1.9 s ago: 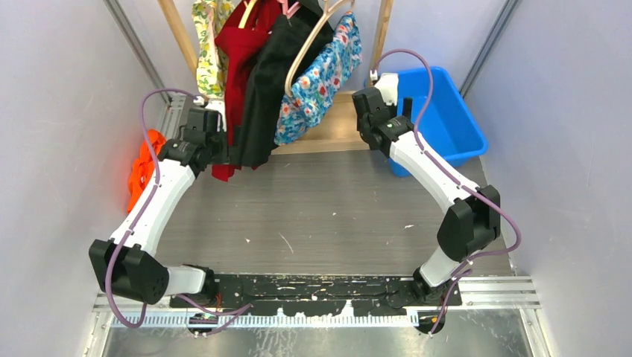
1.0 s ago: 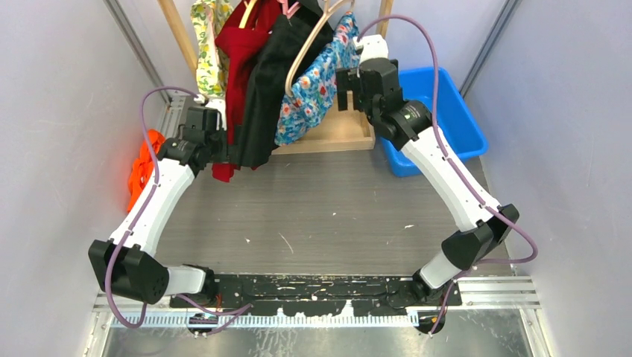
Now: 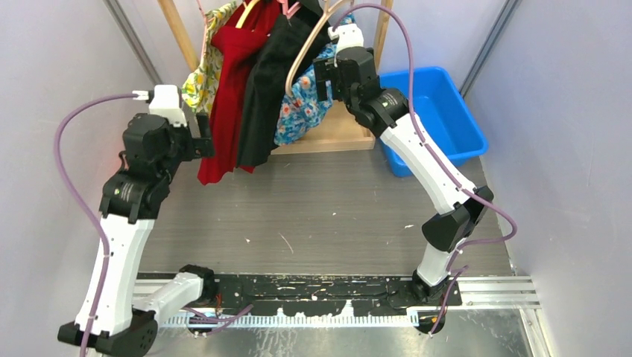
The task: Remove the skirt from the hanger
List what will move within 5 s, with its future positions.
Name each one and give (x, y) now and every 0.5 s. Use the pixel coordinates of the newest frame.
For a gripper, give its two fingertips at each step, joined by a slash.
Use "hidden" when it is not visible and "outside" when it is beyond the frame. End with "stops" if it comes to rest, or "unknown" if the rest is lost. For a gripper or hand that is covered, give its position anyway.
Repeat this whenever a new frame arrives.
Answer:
lemon print skirt: (207, 61) (210, 67) (210, 67) (209, 67) (210, 67) (210, 67) (210, 63) (209, 60) (205, 80) (201, 105) (191, 154)
pink wire hanger: (204, 34) (205, 34) (205, 32) (205, 31) (205, 30) (205, 29) (204, 28) (199, 25) (195, 41) (189, 60) (182, 98)
robot's left gripper: (173, 134)/(211, 134) (163, 68)/(205, 68) (175, 25)/(215, 25) (179, 26)/(216, 23) (194, 25)/(226, 22) (194, 23)/(221, 21) (207, 23)/(208, 23) (207, 17)/(208, 17) (208, 25)/(209, 25) (202, 46)/(203, 47) (195, 92)/(196, 92)
robot's right gripper: (323, 83)/(355, 76) (338, 101)/(370, 94) (347, 106)/(380, 100) (348, 106)/(381, 100) (350, 106)/(383, 99) (351, 106)/(384, 99) (350, 106)/(384, 99) (350, 106)/(383, 99) (350, 110)/(383, 102) (349, 115)/(381, 107) (350, 117)/(382, 108)

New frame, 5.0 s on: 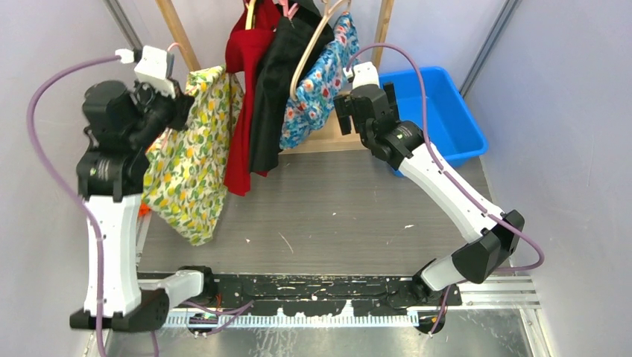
lemon print skirt: (191, 158) (219, 169) (253, 157) (267, 155) (269, 175) (269, 179) (270, 179) (268, 179) (265, 180) (258, 186) (257, 189)
pink wire hanger: (182, 102) (209, 127) (234, 105) (259, 109) (269, 123) (273, 129) (272, 126) (271, 129) (270, 132) (262, 137) (261, 139)
red skirt: (247, 91) (268, 84) (262, 73) stops
robot's left gripper: (193, 96)/(194, 96) (226, 121)/(226, 122) (249, 102)/(250, 102) (280, 115)/(280, 115) (286, 121)/(287, 122) (289, 127)/(290, 128) (286, 124)/(286, 125) (286, 129)/(287, 130) (286, 131)/(286, 132) (278, 133)/(279, 134) (276, 136)/(277, 137)
robot's right gripper: (350, 117)/(382, 108) (350, 119)/(383, 110) (352, 116)/(386, 104) (334, 111)/(365, 98) (317, 121)/(343, 107) (299, 127)/(323, 113) (298, 116)/(325, 104) (300, 98)/(329, 89) (297, 113)/(323, 105) (302, 114)/(328, 108) (300, 120)/(318, 116)

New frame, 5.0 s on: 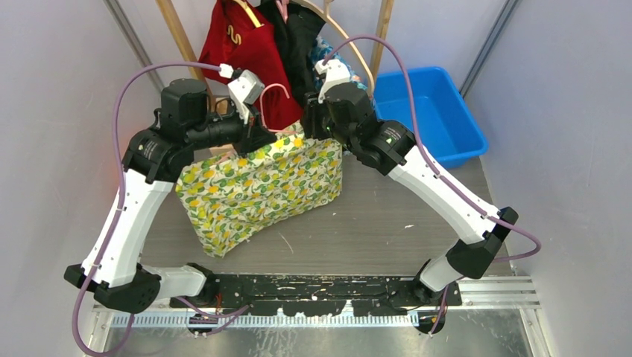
lemon print skirt: (257, 189) (259, 181) (265, 171) (265, 172) (282, 165) (283, 172) (314, 182) (360, 154) (408, 114) (418, 84) (404, 102)
pink wire hanger: (261, 139) (256, 132) (254, 123) (253, 117) (260, 102) (256, 90) (235, 79) (223, 89) (215, 105) (209, 118) (204, 118)
red skirt: (259, 74) (259, 74) (259, 74) (258, 74) (257, 74) (259, 74) (259, 72) (259, 77) (259, 84) stops
robot's left gripper: (276, 136)/(277, 137) (270, 127)/(271, 128) (267, 116)/(268, 117) (265, 120)/(265, 121) (249, 123)/(250, 123) (244, 96)/(245, 97) (239, 67)/(240, 68) (200, 92)/(201, 93) (209, 108)/(210, 108) (208, 113)/(209, 113) (203, 112)/(204, 112)
robot's right gripper: (303, 120)/(314, 117) (319, 113)/(319, 113) (336, 97)/(336, 97) (327, 84)/(327, 84) (347, 75)/(347, 75) (341, 93)/(341, 93) (335, 120)/(335, 120) (400, 32)/(400, 32) outside outside (441, 63)/(441, 63)

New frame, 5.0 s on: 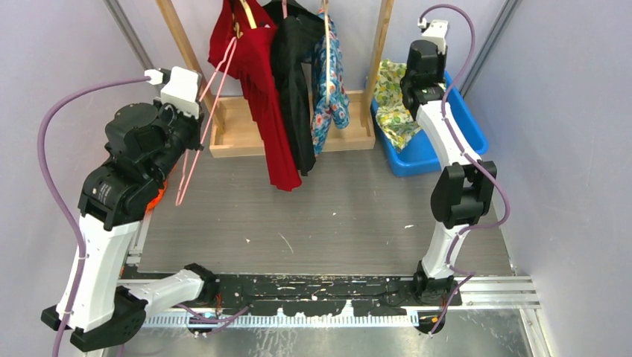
lemon print skirt: (403, 104) (423, 115) (416, 121) stops
pink wire hanger: (203, 118) (193, 118) (197, 92) (199, 62) (216, 43) (218, 39) (211, 38) (204, 45) stops
robot's left gripper: (202, 112)/(203, 113) (191, 111)/(193, 111) (205, 78)/(206, 78) (191, 44)/(192, 44) (219, 27)/(219, 27) (208, 16)/(209, 16) (205, 23)/(206, 23) (202, 28)/(208, 28) (186, 20)/(205, 19) (181, 28)/(206, 26) (222, 18)/(245, 18)
robot's right gripper: (445, 64)/(445, 64) (444, 70)/(462, 73) (434, 52)/(455, 57) (438, 55)/(456, 62) (442, 50)/(458, 58) (442, 50)/(457, 58) (442, 50)/(456, 58) (439, 55)/(454, 63) (437, 56)/(452, 63) stops

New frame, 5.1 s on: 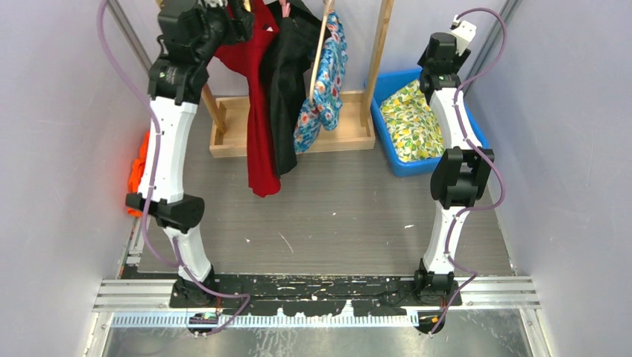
red skirt: (251, 89) (256, 91) (253, 88) (247, 82) (242, 82) (240, 87) (233, 98) (221, 128) (210, 158) (211, 184) (223, 196)
wooden hanger with metal hook: (247, 12) (247, 12) (245, 12) (237, 11) (232, 10) (231, 10) (224, 23) (216, 60) (208, 97) (212, 133) (223, 152)
robot's left gripper: (232, 16)/(254, 15) (242, 18)/(263, 18) (244, 24)/(260, 25) (247, 22)/(257, 23) (243, 23)/(246, 23) (236, 22)/(239, 23) (233, 31)/(236, 32) (230, 61)/(233, 62) (207, 112)/(210, 113) (212, 153)/(215, 154) (238, 178)/(240, 180)
robot's right gripper: (433, 58)/(450, 67) (434, 58)/(451, 67) (433, 59)/(450, 68) (436, 59)/(452, 68) (438, 59)/(453, 68) (437, 60)/(451, 68) (436, 60)/(450, 69) (426, 65)/(439, 72) (367, 67)/(383, 69) (304, 99)/(322, 93) (273, 142)/(288, 130)

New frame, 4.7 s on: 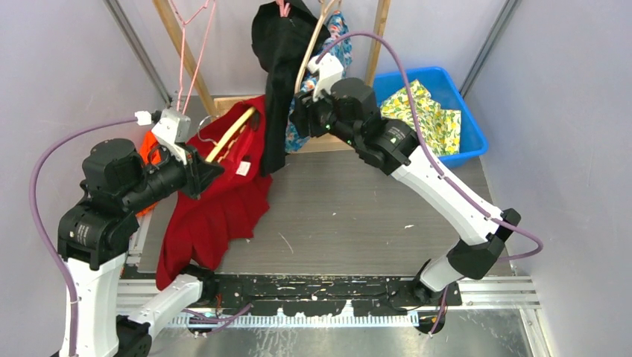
pink wire hanger: (194, 45) (201, 48) (209, 51) (206, 54) (201, 54) (197, 54) (195, 52) stops
red skirt: (216, 192) (227, 198) (238, 204) (240, 202) (237, 202) (234, 202) (240, 203) (246, 204) (235, 204) (219, 202) (214, 201)
wooden hanger with metal hook: (217, 148) (227, 155) (236, 162) (237, 161) (234, 161) (231, 161) (237, 164) (244, 168) (229, 173) (211, 173) (206, 173)
robot's left gripper: (222, 164)/(224, 166) (244, 178)/(246, 180) (243, 175)/(245, 177) (242, 173)/(244, 174) (239, 172)/(241, 174) (236, 172)/(238, 174) (246, 163)/(248, 165) (246, 178)/(249, 179) (230, 186)/(232, 188) (214, 184)/(217, 186) (215, 179)/(218, 181)
robot's right gripper: (290, 118)/(307, 110) (280, 142)/(297, 130) (278, 142)/(299, 128) (278, 134)/(297, 122) (278, 139)/(290, 132) (277, 129)/(277, 129) (281, 130)/(281, 130) (280, 129)/(281, 129) (276, 124)/(277, 124) (264, 124)/(264, 124) (267, 106)/(267, 106)

